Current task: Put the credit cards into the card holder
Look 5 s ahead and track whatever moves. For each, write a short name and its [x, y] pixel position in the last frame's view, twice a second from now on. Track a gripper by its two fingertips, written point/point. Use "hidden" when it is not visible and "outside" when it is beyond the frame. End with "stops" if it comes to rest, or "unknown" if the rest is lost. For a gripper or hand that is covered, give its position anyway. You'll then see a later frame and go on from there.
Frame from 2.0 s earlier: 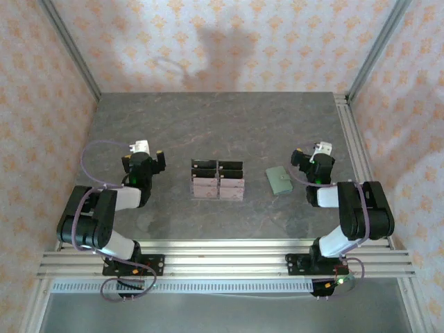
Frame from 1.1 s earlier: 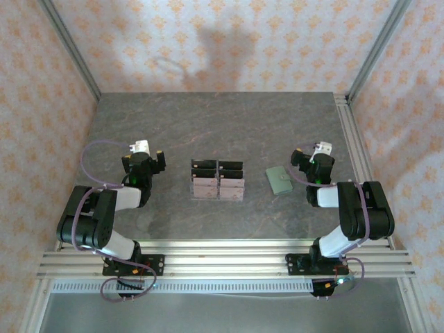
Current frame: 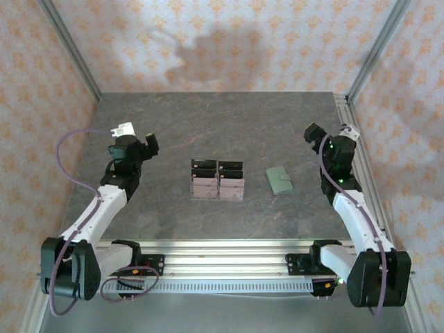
clear tiered stand with cards: [217, 180] [217, 180] [217, 180] [216, 180] [218, 175] [222, 165] [227, 156] [231, 151] [233, 155] stops
pink credit card: [205, 192] [205, 192] [205, 192] [204, 191] [205, 186] [211, 176] [215, 168] [219, 162] [220, 166] stops
robot's left gripper: [122, 143]/[148, 136] [137, 155]/[162, 146] [165, 174]/[186, 167] [182, 174]/[202, 167] [191, 168]/[210, 160] [199, 155]/[218, 147] [205, 145]/[223, 137] [206, 142]/[225, 135] [207, 147]/[227, 141] [198, 142]/[217, 135] [170, 143]/[190, 133]
robot's right gripper: [315, 126]/[335, 140] [283, 149]/[296, 159] [239, 182]/[254, 187] [232, 175]/[248, 180] [234, 172]/[244, 176] [243, 154]/[251, 158] [247, 146]/[255, 151] [247, 145]/[256, 149] [244, 145]/[260, 152] [252, 146]/[268, 154] [282, 171]/[297, 174]

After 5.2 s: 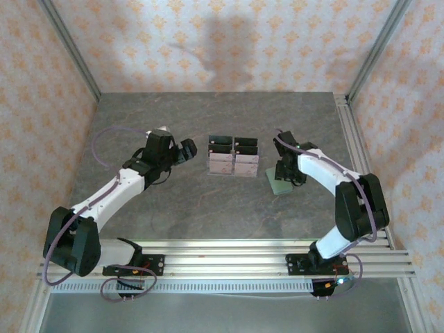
green card holder wallet: [279, 180] [279, 180] [283, 180] [270, 185] [252, 190] [233, 189] [225, 179] [222, 176] [220, 176] [216, 176] [212, 178]
robot's left gripper: [170, 156]/[191, 146] [172, 157]/[193, 148] [172, 158]/[193, 149] [177, 161]/[198, 153] [184, 178]/[206, 172] [192, 181]/[211, 173] [199, 174]/[216, 165] [208, 166]/[216, 159] [214, 163]/[214, 163] [204, 161]/[204, 161] [203, 164]/[203, 164]
robot's right gripper: [283, 176]/[297, 178] [279, 177]/[291, 177] [285, 177]/[287, 177] [282, 174]/[282, 174] [252, 186]/[252, 186] [232, 181]/[232, 181] [225, 172]/[225, 172] [222, 170]/[222, 170] [223, 168]/[223, 168] [234, 169]/[238, 170] [212, 170]/[225, 171]

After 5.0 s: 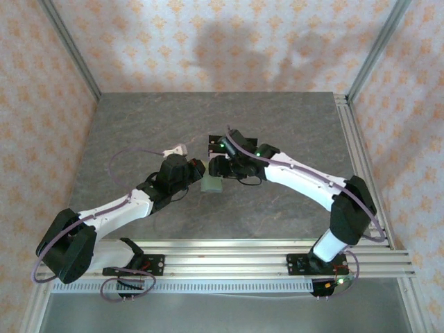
green card holder wallet: [212, 178] [212, 179] [212, 180] [212, 181] [214, 188] [219, 192] [219, 191] [218, 191] [215, 193] [212, 197] [211, 197]
robot's left gripper: [203, 164]/[203, 164] [203, 164]/[203, 164] [204, 166]/[204, 166] [203, 166]/[203, 166] [196, 179]/[208, 174] [193, 182]/[210, 179] [207, 184]/[225, 186] [205, 184]/[222, 186] [191, 191]/[209, 192] [182, 200]/[200, 200] [182, 189]/[202, 188]
robot's right gripper: [213, 170]/[225, 171] [212, 174]/[221, 174] [219, 176]/[219, 176] [235, 181]/[235, 181] [235, 189]/[235, 189] [232, 183]/[232, 183] [232, 182]/[232, 182] [232, 181]/[232, 181] [240, 190]/[240, 190] [249, 198]/[249, 198] [244, 188]/[253, 190]

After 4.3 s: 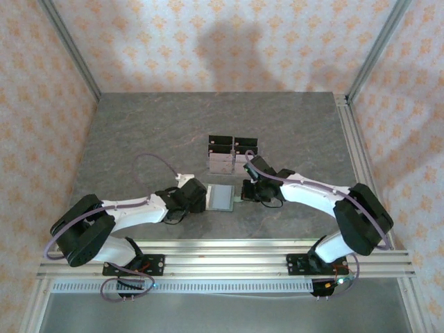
robot's left gripper: [182, 199]/[200, 200] [181, 197]/[200, 196] [182, 185]/[202, 185] [174, 192]/[194, 193] [173, 196]/[193, 197] stops
robot's right gripper: [246, 195]/[246, 195] [246, 197]/[254, 198] [231, 183]/[241, 184] [219, 194]/[230, 195] [217, 196]/[228, 197] [212, 194]/[222, 196] [213, 196]/[223, 198] [217, 196]/[227, 198] [214, 196]/[224, 198] [207, 191]/[217, 193] [203, 188]/[212, 191]

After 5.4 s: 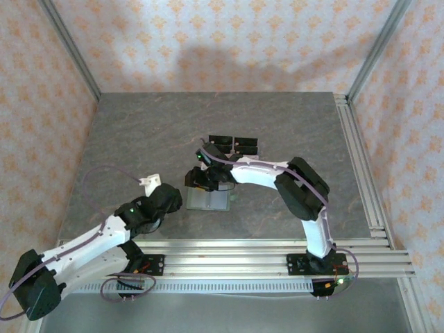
robot's left gripper: [157, 199]/[175, 194] [160, 198]/[185, 195] [176, 187]/[200, 187] [173, 186]/[198, 186] [183, 189]/[207, 189] [180, 194]/[204, 194] [181, 194]/[205, 194] [180, 186]/[205, 184] [169, 180]/[194, 177] [164, 184]/[189, 179] [165, 185]/[190, 181]
robot's right gripper: [187, 185]/[196, 187] [205, 179]/[216, 181] [235, 187]/[246, 188] [239, 192]/[239, 192] [246, 190]/[246, 190] [248, 194]/[248, 194] [249, 193]/[249, 193] [238, 175]/[249, 176] [238, 169]/[247, 163] [242, 169]/[249, 163] [243, 169]/[250, 163]

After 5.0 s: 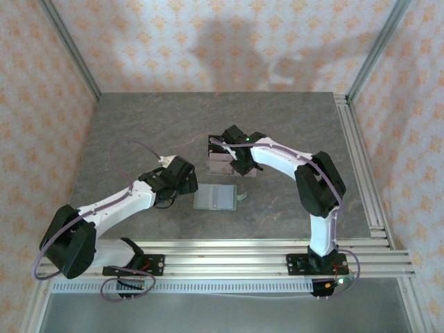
pink credit card: [221, 167] [220, 166] [220, 166] [220, 166] [219, 166] [219, 166] [219, 166] [218, 165] hidden [211, 162] [223, 169]
robot's left gripper: [165, 185]/[190, 181] [165, 185]/[190, 181] [156, 183]/[180, 176] [153, 182]/[177, 174] [153, 184]/[177, 176] [153, 184]/[177, 176] [154, 184]/[178, 177] [154, 185]/[178, 177] [155, 186]/[179, 178] [155, 185]/[179, 178] [159, 186]/[184, 182]
robot's right gripper: [243, 168]/[250, 163] [242, 167]/[248, 161] [220, 158]/[226, 151] [216, 161]/[222, 154] [216, 164]/[221, 157] [218, 165]/[222, 160] [217, 167]/[220, 163] [218, 162]/[219, 161] [216, 159]/[216, 159] [216, 156]/[216, 156] [222, 155]/[222, 155]

